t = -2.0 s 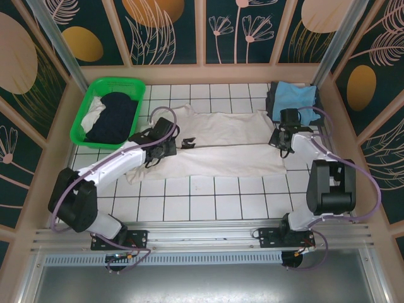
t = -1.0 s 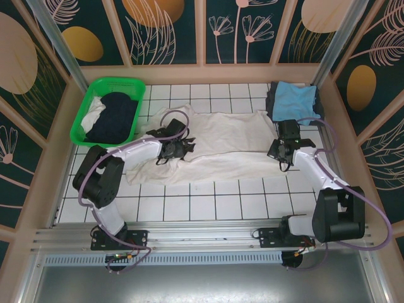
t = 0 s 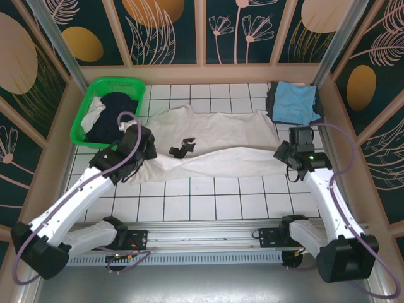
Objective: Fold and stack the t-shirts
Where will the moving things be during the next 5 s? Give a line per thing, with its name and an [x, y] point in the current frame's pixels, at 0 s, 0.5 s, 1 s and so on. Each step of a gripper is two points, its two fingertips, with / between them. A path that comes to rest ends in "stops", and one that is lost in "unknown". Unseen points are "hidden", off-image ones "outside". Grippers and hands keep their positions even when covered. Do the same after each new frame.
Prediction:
white printed t-shirt: [205, 145] [208, 148] [206, 150] [206, 150] [206, 150] [207, 150] [210, 150] stops
robot's left gripper: [146, 144]/[147, 144] [141, 169]/[141, 169] [151, 160]/[151, 160] [154, 155]/[154, 155] [156, 149]/[158, 149] [142, 154]/[157, 153] [139, 179]/[150, 176] [142, 179]/[142, 179] [147, 165]/[155, 162] [169, 162]/[174, 161] [178, 152]/[178, 152]
robot's right gripper: [285, 153]/[285, 153] [287, 158]/[287, 159] [288, 163]/[288, 164] [284, 163]/[284, 163] [283, 161]/[285, 162] [257, 150]/[267, 155] [249, 173]/[258, 177] [255, 173]/[264, 178] [254, 154]/[264, 159] [253, 157]/[263, 162] [253, 157]/[263, 162]

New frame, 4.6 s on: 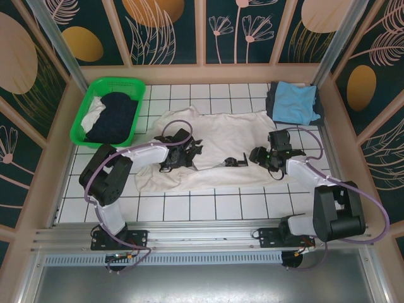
white printed t-shirt: [212, 151] [212, 151] [212, 150] [210, 151] [209, 151] [208, 151] [208, 151] [209, 152] [207, 154] [202, 158] [199, 161]
robot's left gripper: [171, 163]/[173, 163] [180, 150]/[180, 150] [174, 146]/[185, 145] [146, 180]/[157, 176] [149, 179]/[150, 178] [147, 182]/[147, 181] [143, 183]/[146, 182] [139, 180]/[150, 175] [157, 171]/[168, 168] [145, 180]/[158, 175] [144, 164]/[161, 158]
robot's right gripper: [253, 157]/[263, 162] [253, 157]/[263, 161] [232, 155]/[242, 156] [177, 165]/[184, 159] [180, 171]/[185, 166] [188, 160]/[188, 160] [197, 146]/[203, 142] [216, 159]/[224, 156] [248, 164]/[256, 165] [245, 158]/[254, 161] [260, 171]/[269, 176]

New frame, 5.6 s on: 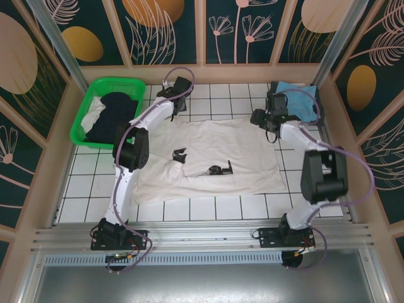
white printed t-shirt: [199, 161] [199, 161] [199, 160] [199, 169] [199, 172] [199, 168] [199, 171] [200, 173] stops
robot's left gripper: [159, 106]/[175, 104] [165, 116]/[169, 116] [163, 109]/[163, 109] [163, 138]/[164, 138] [159, 162]/[160, 162] [173, 123]/[174, 123] [165, 140]/[166, 140] [161, 154]/[162, 154] [163, 162]/[164, 162] [163, 164]/[167, 164] [161, 153]/[173, 151]
robot's right gripper: [256, 118]/[267, 122] [257, 115]/[263, 116] [262, 123]/[262, 123] [266, 131]/[266, 131] [268, 150]/[268, 150] [280, 132]/[280, 132] [277, 143]/[277, 143] [277, 158]/[277, 158] [275, 159]/[276, 160] [250, 150]/[253, 151] [256, 164]/[260, 167]

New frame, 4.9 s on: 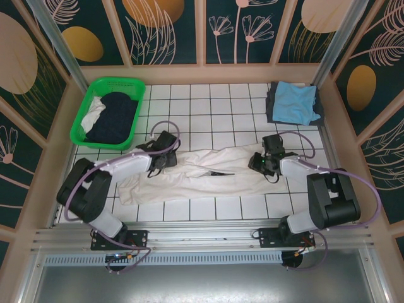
white printed t-shirt: [201, 174] [208, 172] stops
robot's left gripper: [159, 160]/[171, 158] [165, 133]/[178, 132] [159, 158]/[164, 158] [163, 151]/[175, 150] [174, 152]/[180, 152] [173, 145]/[179, 145] [175, 151]/[181, 151] [176, 151]/[176, 151] [167, 159]/[167, 159] [155, 181]/[156, 181] [152, 184]/[155, 183]
robot's right gripper: [252, 165]/[257, 167] [261, 164]/[266, 167] [263, 162]/[267, 165] [262, 160]/[266, 163] [264, 160]/[267, 162] [264, 160]/[267, 162] [264, 160]/[267, 162] [267, 159]/[269, 161] [267, 156]/[270, 158] [252, 156]/[255, 158] [249, 156]/[254, 158]

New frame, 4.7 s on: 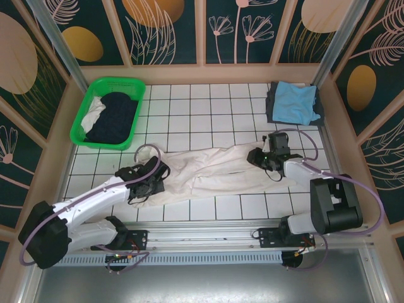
white printed t-shirt: [210, 173] [210, 173] [220, 171] [222, 171] [221, 172] [220, 172] [216, 173] [218, 170] [218, 164] [219, 159] [218, 158]
robot's left gripper: [154, 186]/[154, 186] [151, 182]/[159, 179] [148, 169]/[158, 166] [155, 167]/[161, 165] [166, 152]/[173, 151] [153, 160]/[165, 156] [145, 155]/[159, 150] [165, 161]/[175, 158] [178, 110]/[190, 107] [173, 110]/[186, 106] [189, 108]/[200, 104]
robot's right gripper: [249, 157]/[253, 159] [252, 155]/[256, 156] [266, 155]/[269, 157] [268, 153]/[271, 156] [262, 155]/[266, 157] [267, 155]/[270, 157] [259, 151]/[264, 154] [255, 155]/[259, 157] [248, 172]/[253, 175] [236, 153]/[241, 155] [229, 171]/[234, 172]

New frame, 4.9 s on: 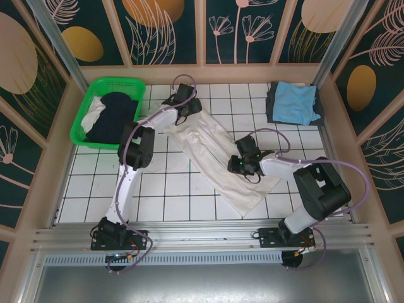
white printed t-shirt: [220, 158] [210, 157] [206, 156] [206, 156] [206, 156] [206, 156] [206, 156] [206, 155] [205, 153] [204, 145] [204, 139]
robot's left gripper: [184, 110]/[196, 106] [208, 100]/[217, 96] [192, 90]/[209, 85] [164, 149]/[183, 144] [167, 185]/[182, 181] [177, 205]/[190, 203] [179, 207]/[186, 206] [185, 210]/[192, 209] [190, 207]/[191, 207] [190, 192]/[190, 192] [187, 167]/[187, 167]
robot's right gripper: [231, 167]/[236, 168] [209, 182]/[214, 182] [216, 166]/[226, 169] [229, 193]/[237, 194] [233, 203]/[237, 203] [234, 210]/[243, 210] [236, 213]/[244, 213] [233, 209]/[235, 209] [229, 200]/[229, 200] [228, 182]/[228, 182] [228, 165]/[228, 165]

